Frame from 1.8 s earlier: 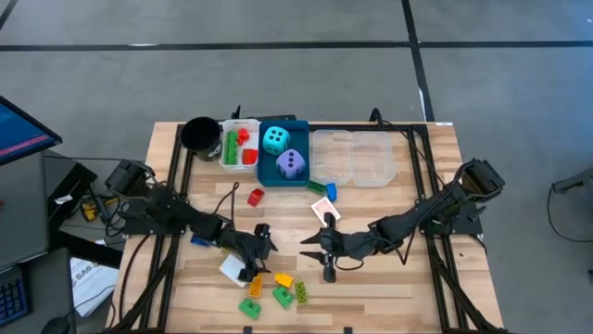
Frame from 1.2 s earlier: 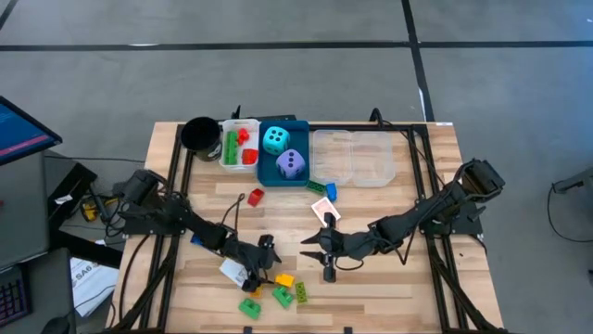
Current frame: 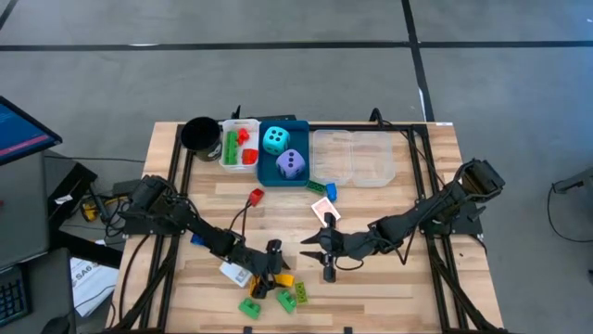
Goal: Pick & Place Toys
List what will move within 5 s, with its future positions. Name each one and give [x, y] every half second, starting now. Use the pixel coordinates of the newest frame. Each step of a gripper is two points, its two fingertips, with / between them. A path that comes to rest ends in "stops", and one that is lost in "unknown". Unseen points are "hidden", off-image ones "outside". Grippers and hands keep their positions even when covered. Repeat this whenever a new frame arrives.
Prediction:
short yellow block: [284, 279] [286, 277] [288, 254] [272, 193] [255, 151] hidden hidden [243, 146] stops
robot's left gripper: [289, 271]/[284, 287] [286, 273]/[283, 283] [291, 261]/[290, 269] [273, 183]/[276, 190] [242, 143]/[248, 149] [236, 141]/[243, 147] [248, 152]/[258, 163] [278, 195]/[279, 211] [278, 240]/[272, 259] [292, 275]/[282, 293] [286, 290]/[275, 307]
robot's right gripper: [300, 253]/[301, 244] [300, 253]/[301, 244] [300, 253]/[301, 244] [299, 252]/[300, 243] [300, 252]/[301, 243] [293, 261]/[294, 253] [310, 248]/[312, 240] [337, 228]/[341, 222] [330, 224]/[335, 218] [324, 225]/[330, 218] [324, 225]/[329, 218]

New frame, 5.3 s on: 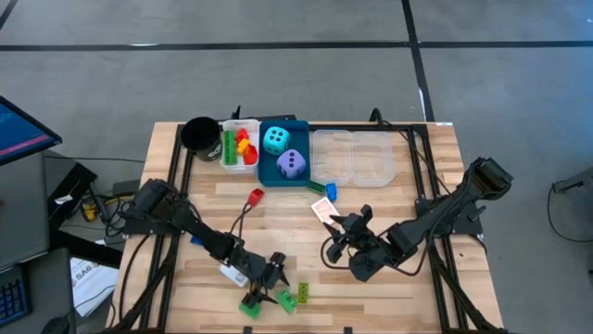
green arch block: [286, 301] [291, 305] [289, 307] [291, 302] [284, 236] [250, 159] [239, 149] [236, 152] stops
robot's left gripper: [288, 287]/[277, 304] [296, 294]/[286, 310] [292, 298]/[289, 304] [295, 295]/[294, 295] [286, 225]/[286, 225] [244, 146]/[244, 146] [232, 132]/[232, 132] [231, 134]/[236, 139] [249, 160]/[254, 170] [259, 197]/[261, 208] [258, 211]/[259, 223]
robot's right gripper: [323, 223]/[329, 216] [324, 223]/[329, 216] [325, 222]/[330, 216] [325, 222]/[330, 216] [325, 222]/[330, 216] [324, 223]/[329, 217] [324, 223]/[329, 217] [324, 223]/[329, 217] [324, 223]/[329, 217] [324, 227]/[328, 220] [319, 244]/[322, 236]

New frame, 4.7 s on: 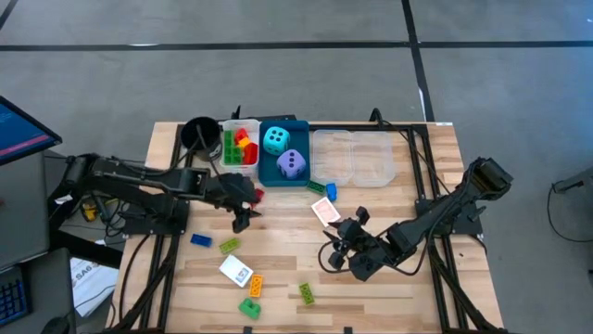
robot's left gripper: [259, 202]/[261, 214] [259, 219]/[259, 231] [258, 233]/[258, 244] [252, 254]/[249, 265] [259, 274]/[253, 286] [263, 279]/[250, 290] [263, 280]/[249, 287] [268, 280]/[255, 286] [264, 281]/[251, 288] [261, 280]/[251, 287] [259, 282]/[252, 288]
robot's right gripper: [323, 232]/[328, 224] [311, 246]/[314, 238] [306, 245]/[309, 237] stops

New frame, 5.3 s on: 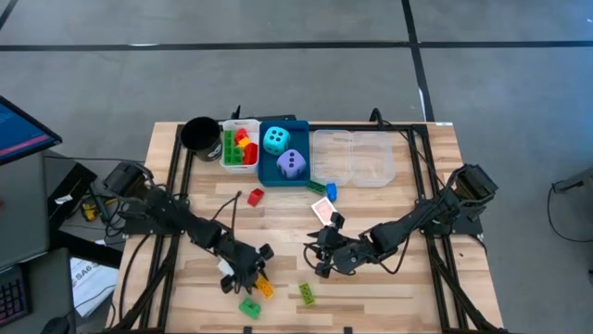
long yellow-orange brick: [263, 287] [270, 227] [241, 147] [255, 173] [259, 199] [267, 188] [271, 215] [271, 218] [273, 220] [278, 223] [279, 224]
robot's left gripper: [266, 281]/[259, 287] [271, 222]/[268, 231] [237, 145]/[242, 153] [251, 170]/[253, 178] [259, 198]/[256, 205] [266, 189]/[264, 197] [271, 214]/[268, 221] [270, 218]/[267, 223] [271, 217]/[269, 223] [276, 225]/[273, 230] [277, 224]/[274, 230]
robot's right gripper: [304, 244]/[307, 236] [304, 244]/[306, 236] [302, 244]/[305, 236] [302, 244]/[305, 236] [302, 244]/[305, 236] [306, 235]/[310, 227] [298, 218]/[300, 210] [289, 215]/[291, 203] [283, 231]/[283, 213] stops

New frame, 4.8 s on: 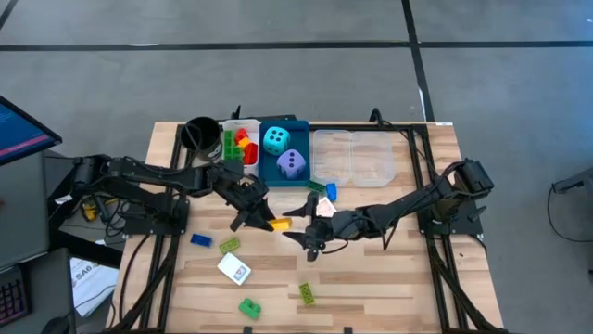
long yellow-orange brick: [279, 224] [279, 224] [280, 221] [282, 218] [300, 191] [318, 165] [325, 155] stops
robot's left gripper: [277, 225]/[273, 230] [277, 224]/[274, 229] [280, 220]/[276, 227] [281, 206]/[274, 217] [260, 165]/[256, 178] [258, 163]/[256, 177] [257, 166]/[256, 179] [257, 166]/[256, 180] [266, 190]/[264, 204] [289, 212]/[289, 228] [285, 181]/[286, 195]
robot's right gripper: [282, 232]/[282, 215] [281, 232]/[281, 216] [281, 227]/[281, 220] [283, 222]/[283, 215] [319, 172]/[323, 167] [326, 160]/[330, 156] [324, 160]/[331, 154] [318, 176]/[328, 165] [319, 195]/[330, 184] [319, 199]/[327, 190] [319, 186]/[319, 185]

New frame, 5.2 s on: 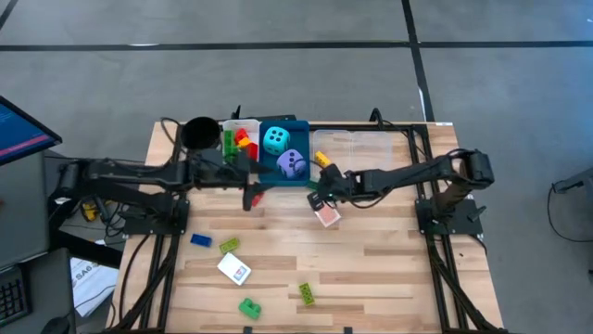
robot's left gripper: [277, 172]/[278, 185] [270, 174]/[271, 185] [268, 177]/[270, 187] stops
robot's right gripper: [318, 189]/[318, 189] [316, 189]/[316, 189] [313, 191]/[313, 191] [319, 186]/[319, 186] [321, 188]/[321, 188] [322, 191]/[322, 191] [321, 199]/[321, 199] [316, 205]/[316, 205] [318, 190]/[318, 190] stops

